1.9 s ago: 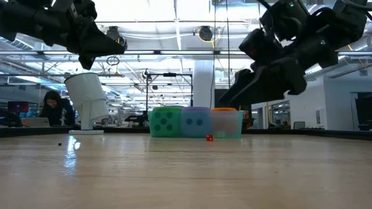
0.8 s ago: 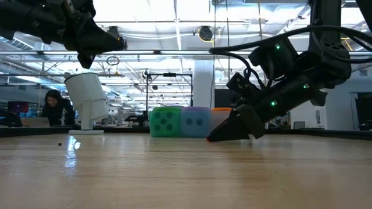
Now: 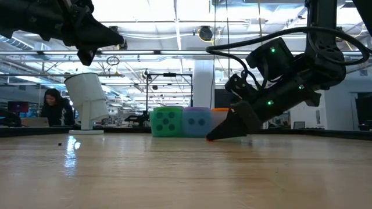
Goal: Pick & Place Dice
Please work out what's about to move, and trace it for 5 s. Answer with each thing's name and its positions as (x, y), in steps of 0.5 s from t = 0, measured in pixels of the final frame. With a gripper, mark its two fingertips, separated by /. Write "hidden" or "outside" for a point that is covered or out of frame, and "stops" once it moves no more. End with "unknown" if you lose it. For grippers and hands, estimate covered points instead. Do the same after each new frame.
small red die: (209, 138) (207, 100) (218, 99) hidden hidden hidden hidden hidden hidden hidden hidden
robot's left gripper: (123, 38)/(123, 38) (122, 37)/(122, 37) (122, 37)/(122, 37) (122, 37)/(122, 37) (140, 54)/(140, 54) (195, 61)/(195, 61) (222, 81)/(222, 81) (222, 93)/(222, 93) (213, 64)/(213, 64) (157, 38)/(157, 38) (114, 40)/(114, 40)
robot's right gripper: (206, 138)/(208, 137) (203, 113)/(203, 113) (224, 85)/(225, 84) (222, 101)/(226, 98) (222, 100)/(227, 94) (222, 99)/(226, 92) (221, 97)/(226, 91) (220, 95)/(225, 89) (222, 92)/(227, 87) (228, 71)/(229, 72) (234, 56)/(234, 57)

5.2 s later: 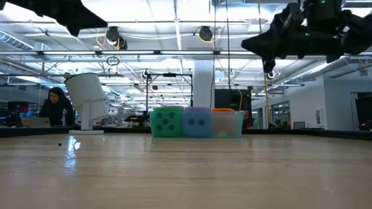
robot's left gripper: (108, 26)/(108, 26) (99, 26)/(99, 26) (82, 10)/(82, 10) (86, 32)/(86, 32) (90, 49)/(90, 49) (92, 56)/(92, 56) stops
robot's right gripper: (241, 43)/(240, 44) (258, 47)/(258, 47) (273, 51)/(273, 51) (284, 34)/(284, 34) (282, 48)/(282, 48) stops

